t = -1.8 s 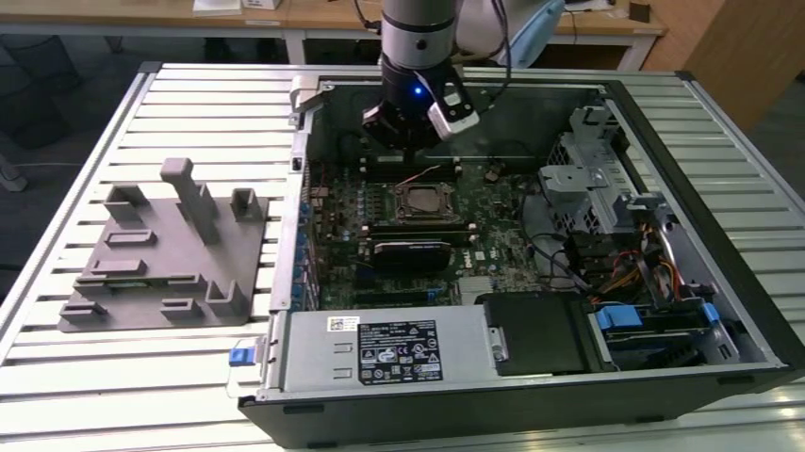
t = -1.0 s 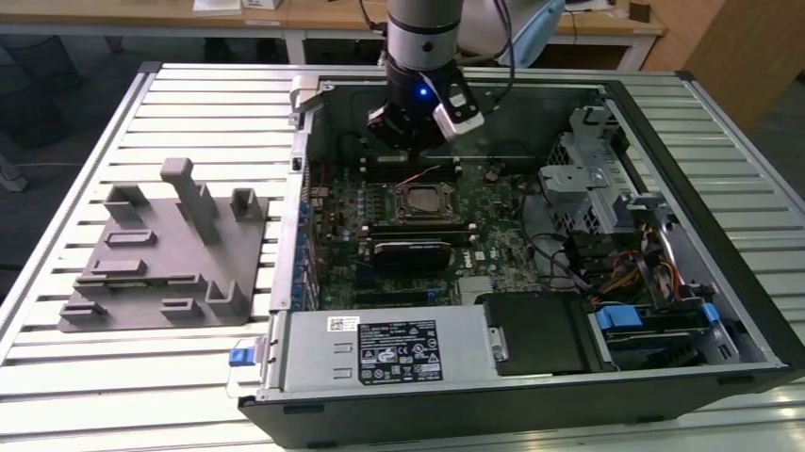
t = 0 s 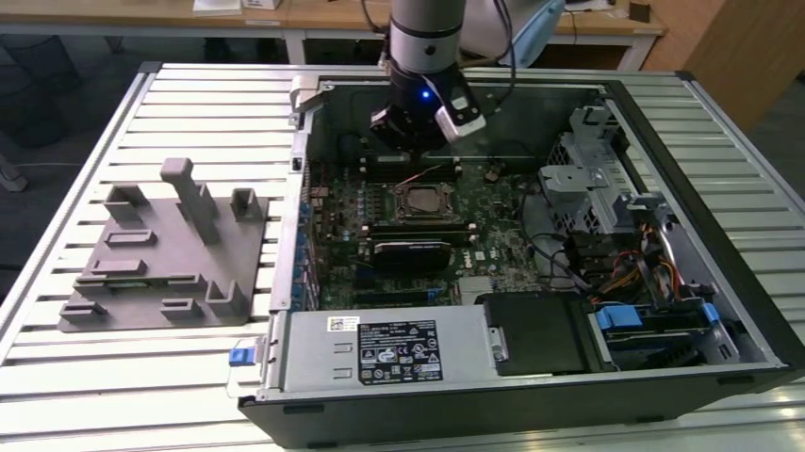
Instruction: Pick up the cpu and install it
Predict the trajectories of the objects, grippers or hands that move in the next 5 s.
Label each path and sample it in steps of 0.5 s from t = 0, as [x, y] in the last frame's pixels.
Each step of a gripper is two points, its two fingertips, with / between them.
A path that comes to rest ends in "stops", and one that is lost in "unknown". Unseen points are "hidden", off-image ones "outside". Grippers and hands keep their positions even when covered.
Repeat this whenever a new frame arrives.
gripper: [413, 172]/[413, 172] [415, 173]/[414, 173] [417, 174]/[416, 174] [418, 174]/[417, 174] [419, 174]/[418, 174] [420, 175]/[419, 175] [422, 177]/[421, 177] [424, 178]/[424, 178] stops

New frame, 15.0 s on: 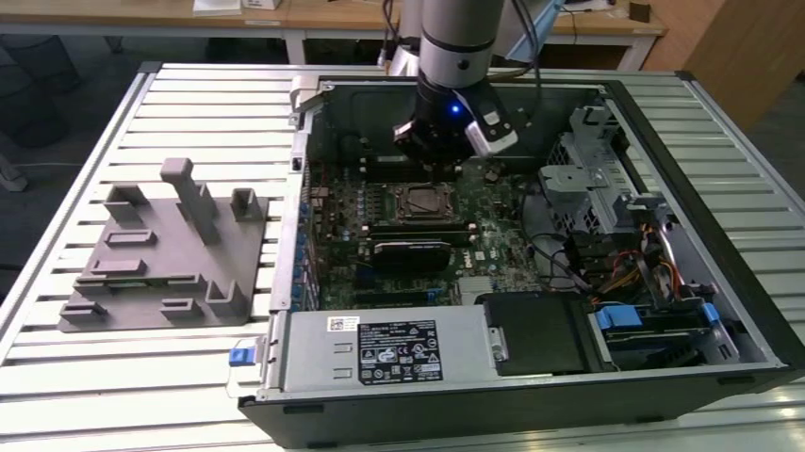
gripper: [434, 185]/[433, 185] [435, 189]/[434, 189] [435, 192]/[434, 192] [436, 192]/[435, 192] [436, 191]/[436, 191] [438, 199]/[437, 199] [437, 207]/[437, 207] [432, 210]/[432, 210] [424, 213]/[424, 213] [416, 215]/[415, 215] [415, 219]/[414, 219]

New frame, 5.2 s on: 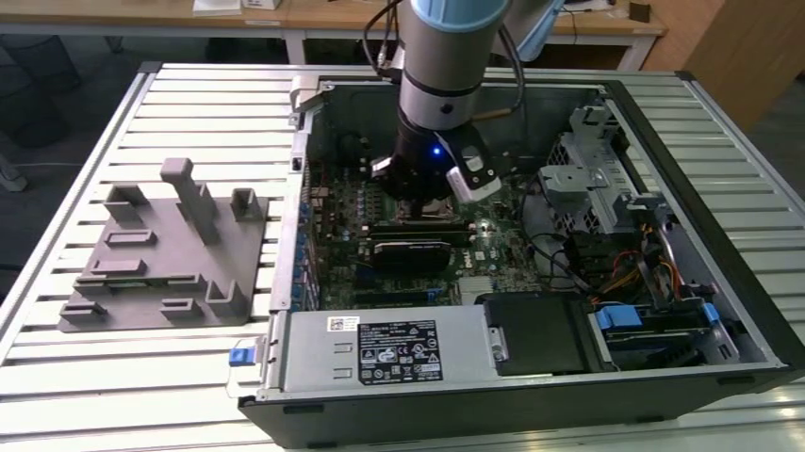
gripper: [414, 219]/[413, 219] [411, 222]/[410, 222] [410, 223]/[409, 223] [408, 225]/[408, 225] [405, 225]/[404, 225] [402, 225]/[401, 225] [401, 225]/[400, 225] [400, 228]/[399, 228] [399, 226]/[398, 226] stops

